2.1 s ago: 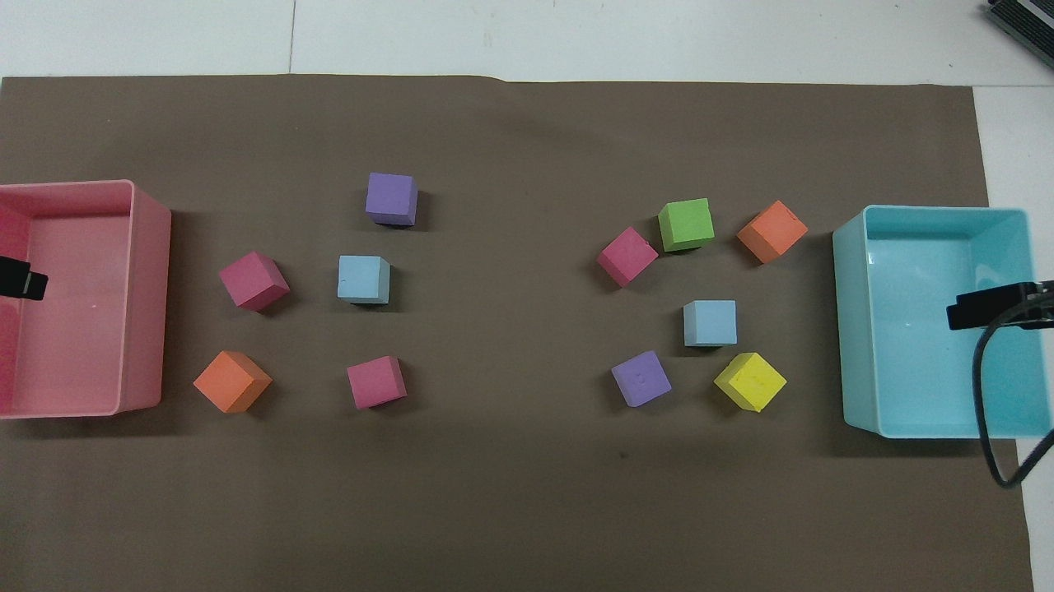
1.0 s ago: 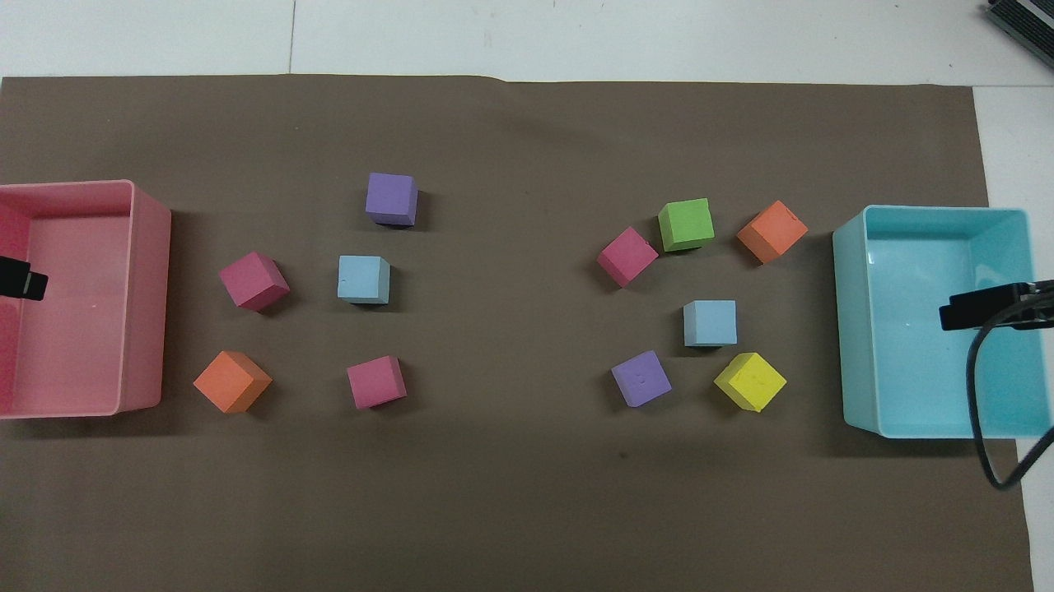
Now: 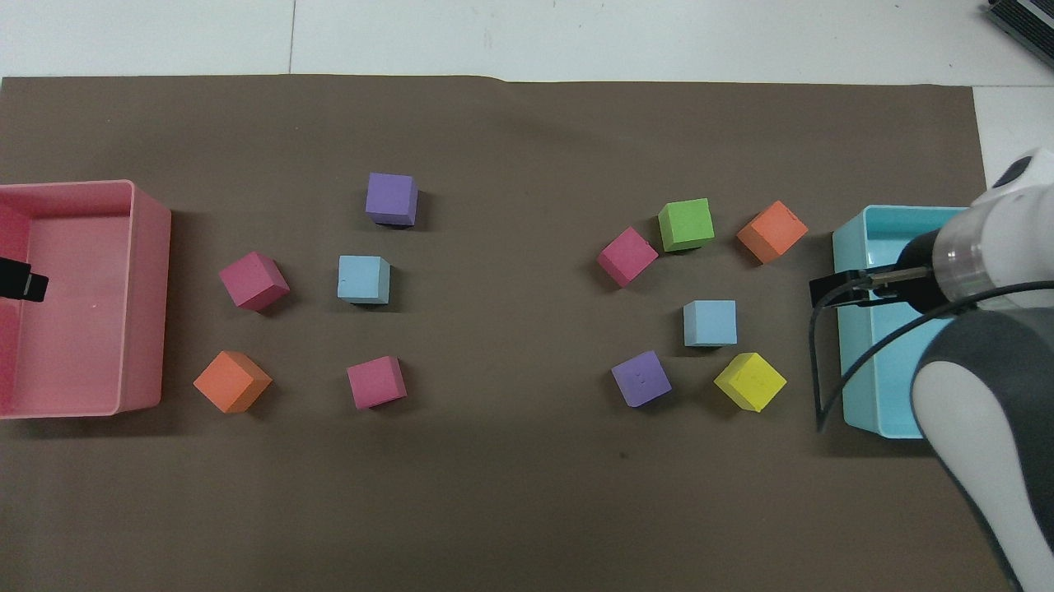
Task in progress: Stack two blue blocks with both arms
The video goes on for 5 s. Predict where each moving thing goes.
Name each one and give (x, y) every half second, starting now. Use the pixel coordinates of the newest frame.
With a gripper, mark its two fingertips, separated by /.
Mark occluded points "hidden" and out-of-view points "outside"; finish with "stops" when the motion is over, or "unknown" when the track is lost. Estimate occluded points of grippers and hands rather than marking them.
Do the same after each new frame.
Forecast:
light blue block: (710, 322) (710, 322) (710, 322) (710, 322) (710, 322) (710, 322) (710, 320) (717, 311) (728, 312) (669, 307) (588, 308)
robot's right gripper: (897, 289)/(817, 296) (796, 273)/(728, 279) (753, 294)/(693, 298) (740, 310)/(684, 312) (740, 317)/(684, 319) (732, 320)/(689, 322) (724, 321)/(691, 322) (733, 303)/(697, 304) (755, 305)/(715, 306) (687, 303)/(646, 305) (600, 300)/(561, 299)

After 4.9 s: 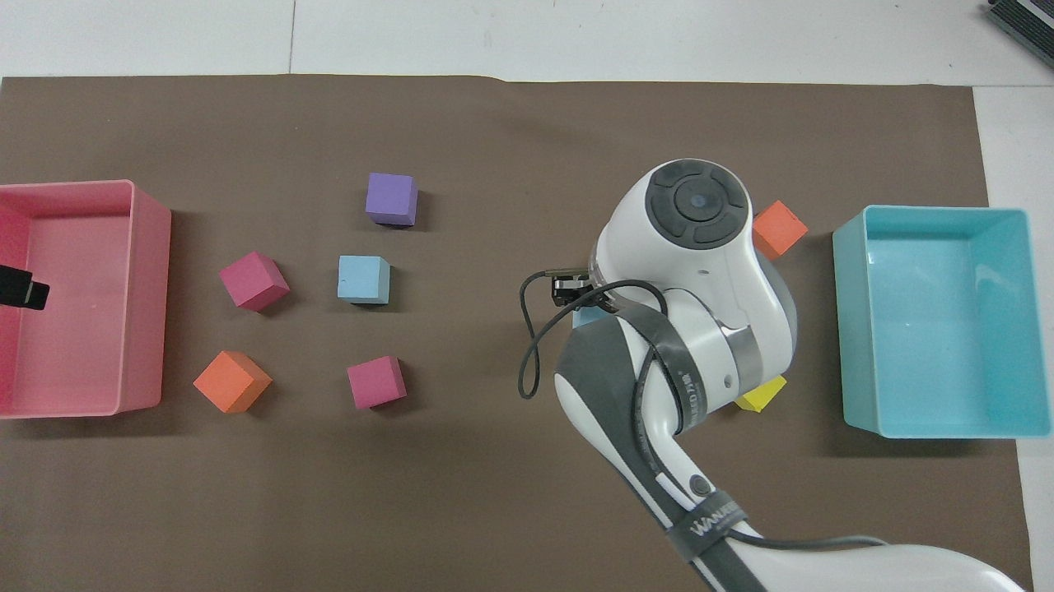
light blue block: (601, 307) (532, 309) (509, 311) stops
robot's left gripper: (29, 294)/outside (29, 294)/outside (29, 294)/outside (29, 294)/outside (29, 294)/outside (29, 295)/outside (33, 295)/outside (40, 295)/outside (47, 293)/outside (101, 280)/outside (221, 274)/(133, 262)
robot's right gripper: (619, 302)/(580, 301) (544, 305)/(507, 305) (530, 305)/(494, 308) (524, 307)/(489, 311) (523, 309)/(489, 312) (523, 309)/(488, 312) (532, 302)/(474, 308) (543, 284)/(482, 288) (593, 270)/(532, 271) (602, 290)/(561, 292) (574, 301)/(571, 301)

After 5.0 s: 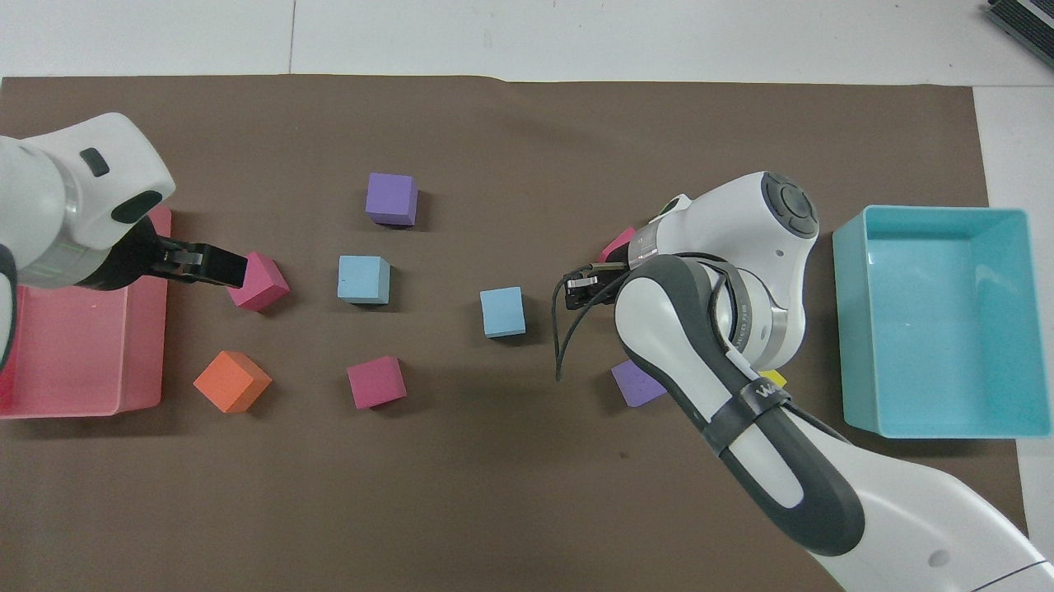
light blue block: (364, 280) (364, 280) (364, 280) (364, 280) (364, 280) (364, 280) (364, 280) (367, 279) (372, 273) (439, 278) (480, 287)
robot's left gripper: (232, 275)/(145, 263) (293, 278)/(217, 267) (363, 271)/(298, 265) (379, 268)/(318, 264) (386, 270)/(327, 267) (388, 275)/(331, 276) (387, 278)/(343, 279) (383, 277)/(347, 278) (389, 271)/(351, 272) (458, 274)/(419, 280) (505, 285)/(466, 292)
robot's right gripper: (572, 302)/(571, 302) (572, 309)/(571, 309) (559, 311)/(559, 311) (551, 313)/(550, 313) stops

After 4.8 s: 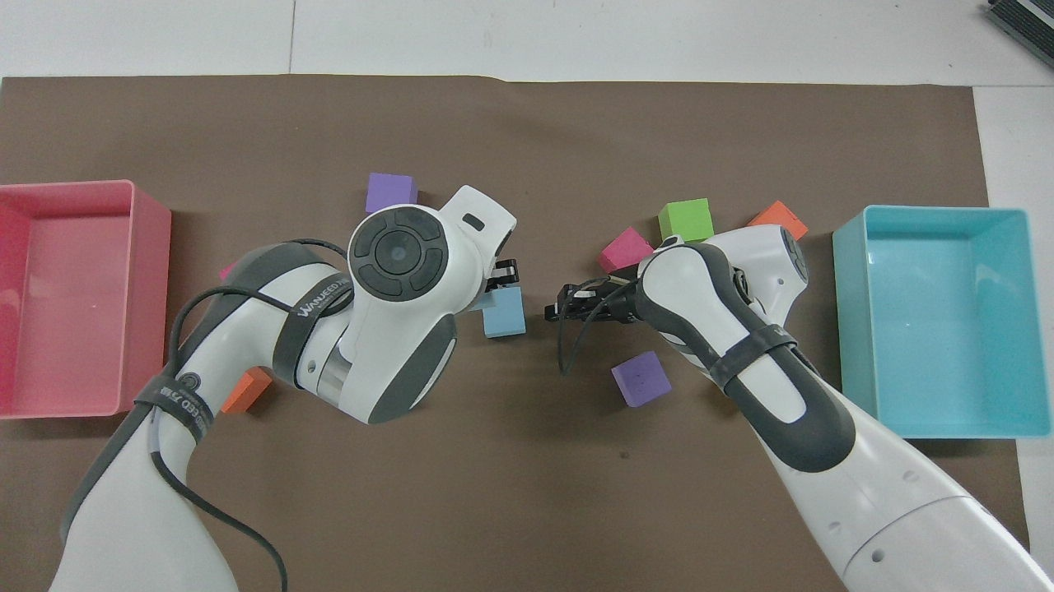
light blue block: (469, 285) (493, 290) (502, 296) (502, 300) stops
robot's left gripper: (486, 280)/(446, 288) (518, 286)/(480, 293) (515, 293)/(477, 300) (514, 300)/(477, 306) stops

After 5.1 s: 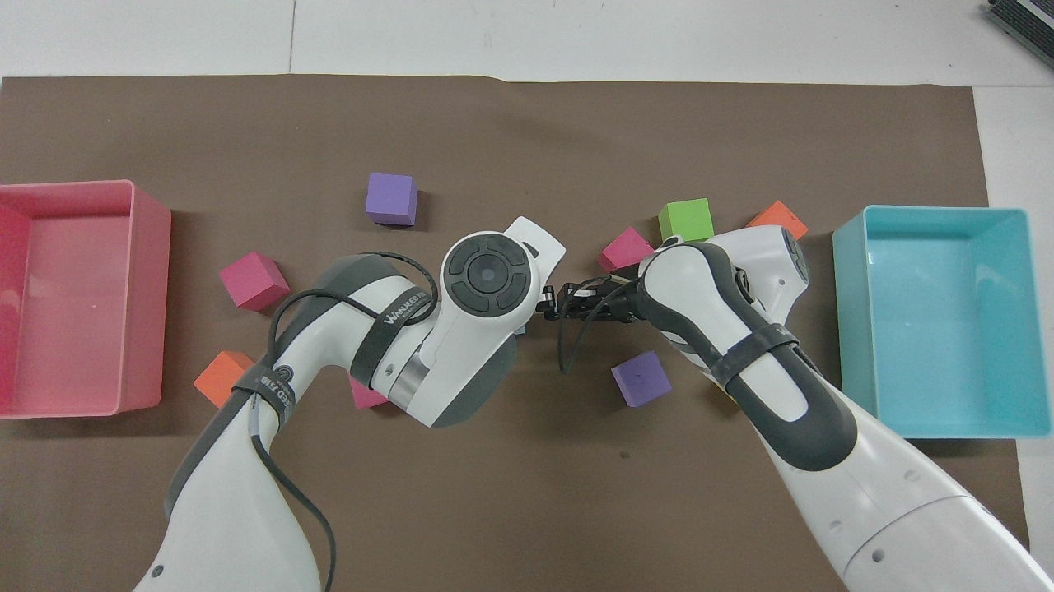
robot's left gripper: (516, 305)/(478, 311) (516, 305)/(478, 310) (527, 303)/(466, 311) (511, 290)/(448, 299) (425, 275)/(351, 278) (275, 261)/(192, 256) (143, 256)/(50, 249) (83, 259)/outside (94, 303)/outside stops
robot's right gripper: (549, 313)/(548, 313) (549, 313)/(548, 313) (549, 313)/(548, 313) (549, 313)/(548, 313) (549, 313)/(549, 313) (563, 307)/(563, 307) (593, 299)/(578, 296) (669, 283)/(615, 280) (766, 259)/(700, 267) (863, 253)/(787, 255) (953, 259)/(869, 256)

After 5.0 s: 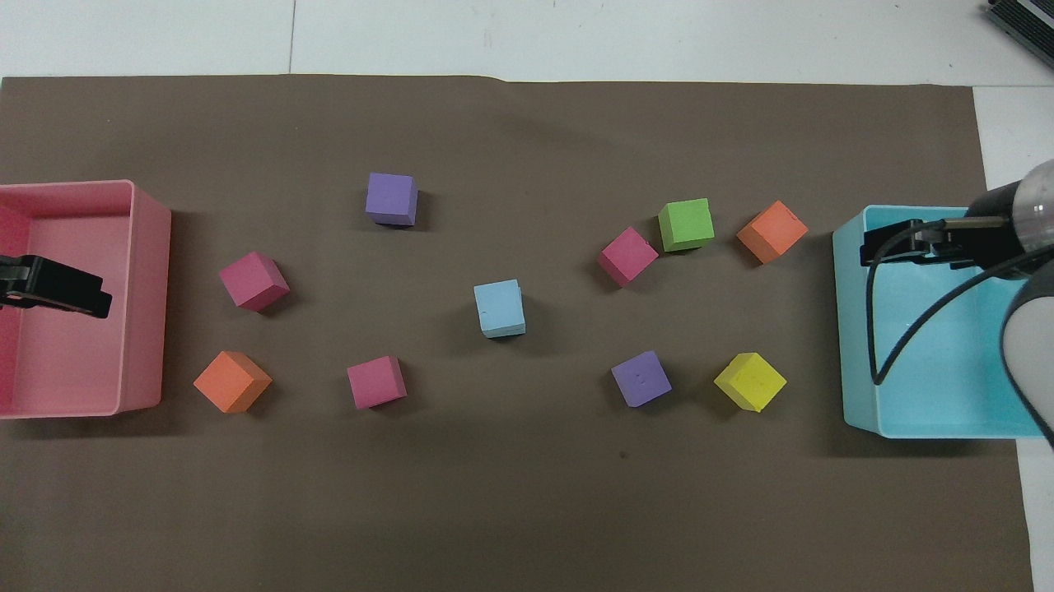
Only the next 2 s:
robot's right gripper: (948, 258)/(864, 256) (1024, 280)/(933, 273) outside/(983, 287) (1041, 309)/(945, 304) (1038, 307)/(943, 301)

